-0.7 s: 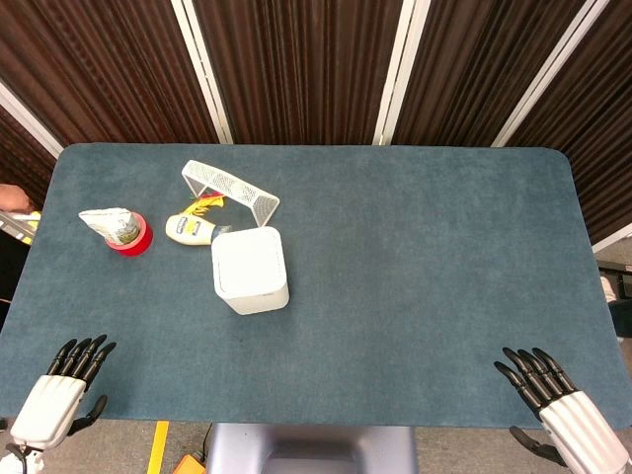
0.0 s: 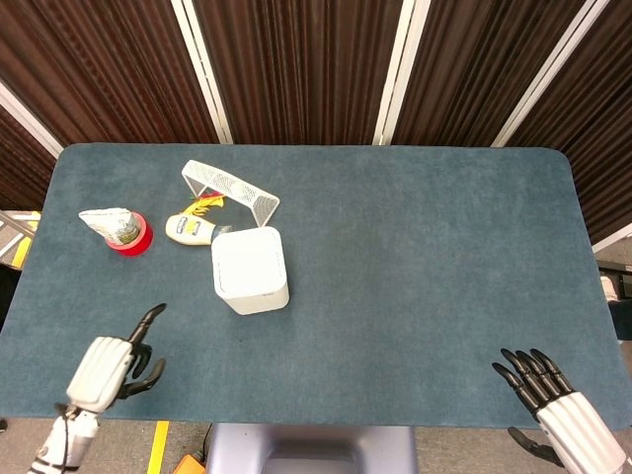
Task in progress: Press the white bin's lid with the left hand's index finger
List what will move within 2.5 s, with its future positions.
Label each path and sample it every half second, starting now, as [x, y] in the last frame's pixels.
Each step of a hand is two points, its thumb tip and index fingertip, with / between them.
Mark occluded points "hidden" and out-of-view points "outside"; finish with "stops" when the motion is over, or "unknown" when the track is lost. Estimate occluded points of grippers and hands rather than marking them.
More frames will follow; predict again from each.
left hand: [163, 360]/[165, 305] [217, 342]/[227, 290] [236, 328]/[246, 277] [240, 327]/[251, 275] [227, 333]/[240, 280] [209, 339]/[224, 286]

